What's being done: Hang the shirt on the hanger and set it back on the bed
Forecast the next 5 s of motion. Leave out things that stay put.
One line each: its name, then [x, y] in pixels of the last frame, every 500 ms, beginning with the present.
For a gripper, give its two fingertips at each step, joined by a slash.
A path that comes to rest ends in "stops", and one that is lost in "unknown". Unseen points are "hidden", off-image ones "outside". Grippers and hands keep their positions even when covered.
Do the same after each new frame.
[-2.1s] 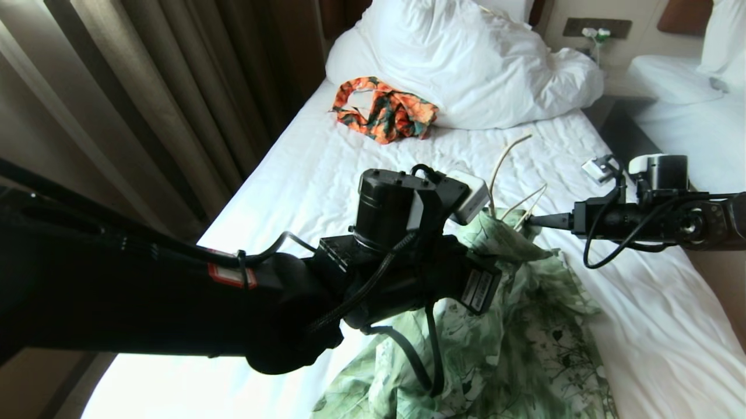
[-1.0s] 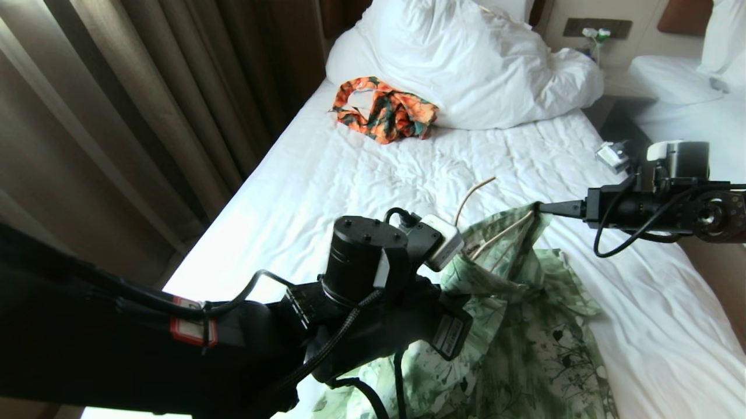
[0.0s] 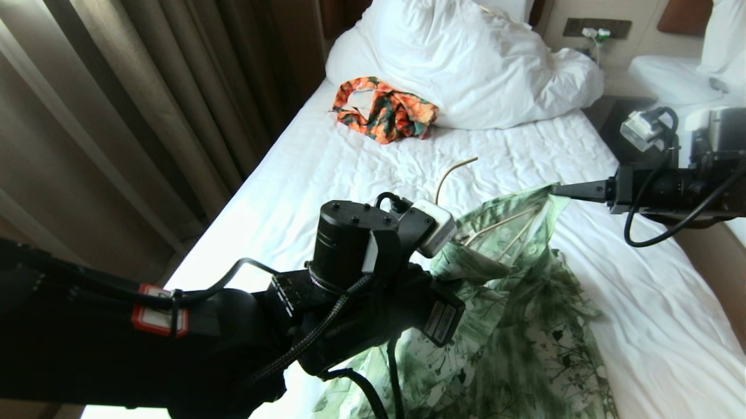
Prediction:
green floral shirt: [478, 333] [485, 330] [493, 328] [505, 321] [522, 307] [542, 297] [554, 281] [556, 256] [560, 239] [561, 232] [562, 227]
cream wire hanger: [446, 268] [468, 280] [490, 290] [512, 277] [538, 249] [567, 210] [588, 166] [602, 119] [617, 87] [621, 70] [625, 61]
robot's left gripper: [453, 276]/[457, 279] [509, 295]/[513, 298] [499, 313]/[502, 316] [524, 299]/[528, 301] [548, 263]/[552, 265] [568, 231]/[574, 233] [590, 199]/[596, 201] [598, 151]/[605, 152] [636, 102]/[645, 103] [633, 87]/[642, 88] [613, 88]/[621, 89]
robot's right gripper: [545, 187]/[545, 187] [554, 177]/[554, 177] [558, 174]/[558, 174] [561, 171]/[561, 171] [584, 161]/[584, 161] [618, 155]/[618, 155] [672, 129]/[671, 129] [734, 81]/[732, 81] outside outside outside

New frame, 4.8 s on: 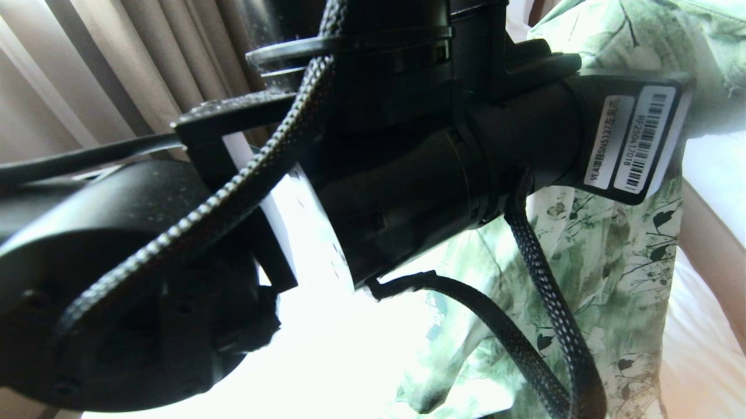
green floral shirt: [562, 227] [562, 227] [561, 230] [561, 243] [561, 254] [560, 254] [560, 252] [561, 251] [562, 250] [560, 250] [546, 255]
cream wire hanger: [624, 61] [627, 61] [662, 77] [676, 107] [675, 127] [667, 130] [660, 129] [652, 128] [639, 123] [631, 125] [610, 134]
robot's left gripper: [614, 90]/[622, 91] [616, 92]/[626, 93] [656, 105]/[666, 106] [662, 148]/[671, 150] [659, 164]/[668, 167] [649, 169]/[658, 171] [645, 168]/[653, 170] [645, 158]/[654, 160] [641, 154]/[649, 156] [627, 157]/[643, 161] [566, 160]/[673, 193]
robot's right gripper: outside outside outside outside outside outside/[732, 11] [727, 68]/[691, 3] [641, 66]/[622, 5] [595, 26]/[594, 23] [597, 17]/[597, 15] [604, 3]/[604, 1]

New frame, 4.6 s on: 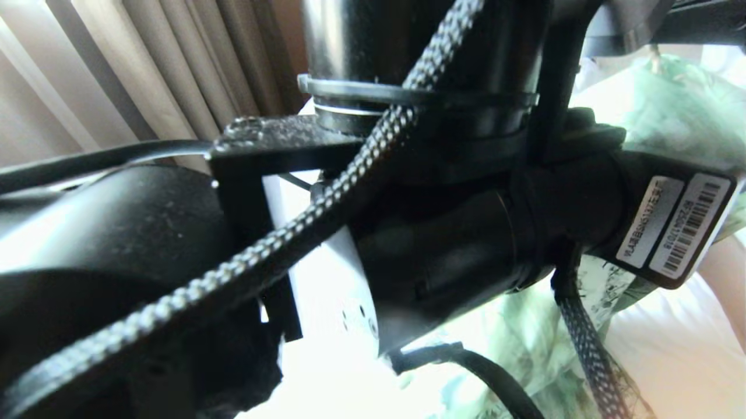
green floral shirt: [559, 250] [543, 256] [533, 257] [523, 258] [525, 258] [527, 243] [529, 230] [532, 215] [534, 195] [532, 176] [536, 174]
cream wire hanger: [629, 126] [605, 136] [597, 138] [590, 140] [594, 137] [603, 122] [609, 99] [617, 77] [629, 59] [637, 49] [640, 50]
robot's left gripper: [615, 159]/[655, 170] [552, 162]/[670, 201] [466, 115]/[595, 141] [379, 126]/[441, 139] [271, 162]/[273, 163] [187, 184]/[188, 184] [77, 212]/[78, 212] [14, 254]/[16, 254] outside stops
robot's right gripper: [599, 12]/[599, 10] [603, 0]/outside outside outside outside outside outside outside outside outside outside

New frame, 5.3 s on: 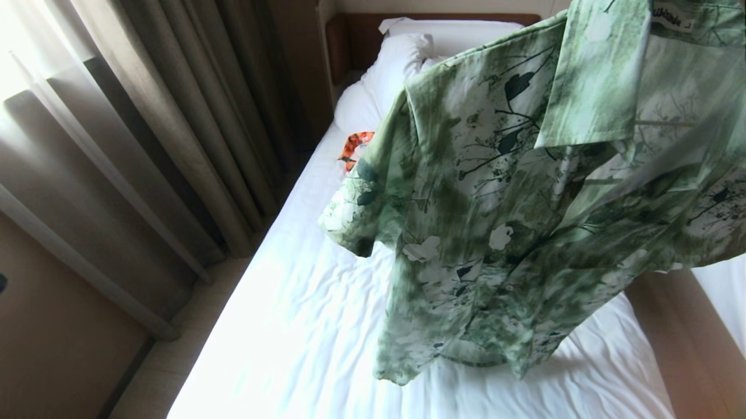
green floral shirt: [540, 177] [536, 180] [533, 183] [528, 187] [509, 201] [496, 209] [485, 213] [485, 212] [482, 213] [481, 212] [472, 212]
cream wire hanger: [643, 51] [639, 57] [635, 62] [629, 69] [585, 86] [555, 95] [530, 102] [529, 99] [525, 101] stops
robot's left gripper: outside outside/[0, 298] [4, 287]/[6, 287] [93, 247]/[94, 247] [241, 179]/[242, 179] [386, 173]/[403, 173] [418, 166]/[469, 164] [437, 162]/[501, 158] [453, 147]/[529, 134] [468, 143]/[542, 131] [490, 128]/[492, 128]
robot's right gripper: outside outside outside outside outside outside [522, 2]/[524, 2] outside outside stops

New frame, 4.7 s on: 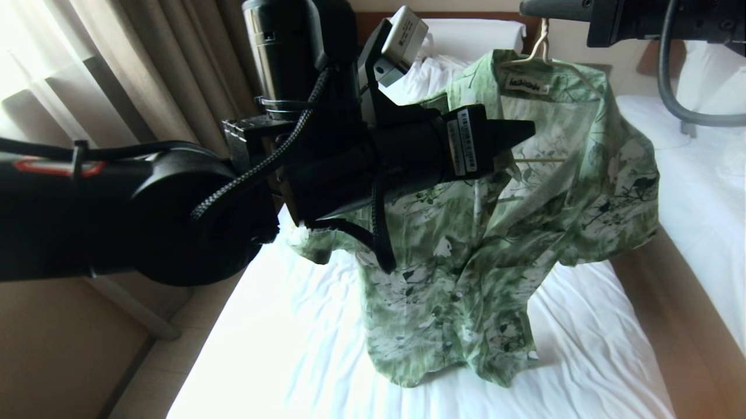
green floral shirt: [480, 212] [468, 212] [453, 211] [433, 208] [436, 211] [453, 239] [471, 267] [481, 292] [478, 306] stops
cream wire hanger: [523, 101] [520, 104] [514, 106] [497, 103] [481, 107] [475, 126] [468, 145] [461, 166] [464, 204] [482, 255] [489, 287]
robot's left gripper: [476, 141]/[529, 132] [481, 123]/[482, 123] [439, 124]/[440, 124] [376, 140]/[378, 140] [320, 140]/[321, 140] [294, 171]/[296, 171] [306, 189]/[328, 189] [288, 228]/[320, 231] [241, 274]/[241, 275] [179, 316]/[180, 317] [74, 366]/[75, 366]
robot's right gripper: outside outside [519, 2]/[520, 2] [522, 7]/[524, 7] [520, 14]/[521, 13] [512, 24]/[514, 24] [502, 45]/[503, 45] [482, 73]/[483, 72] [471, 132]/[472, 132] [488, 222]/[489, 222] [493, 251]/[494, 251]

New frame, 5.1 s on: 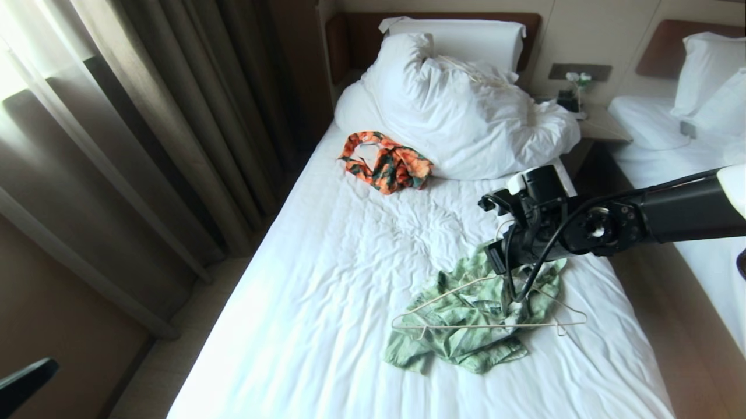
cream wire hanger: [491, 296] [493, 303] [485, 319] stops
robot's left gripper: [49, 365]/[50, 365] [12, 362]/[13, 362] [7, 361]/[8, 361] outside outside outside outside outside outside outside outside
robot's right gripper: [488, 252]/[489, 252] [489, 261]/[490, 261] [489, 275]/[505, 267] [499, 275]/[519, 266] [540, 228]/[541, 228] [684, 167]/[685, 167] outside outside outside outside outside

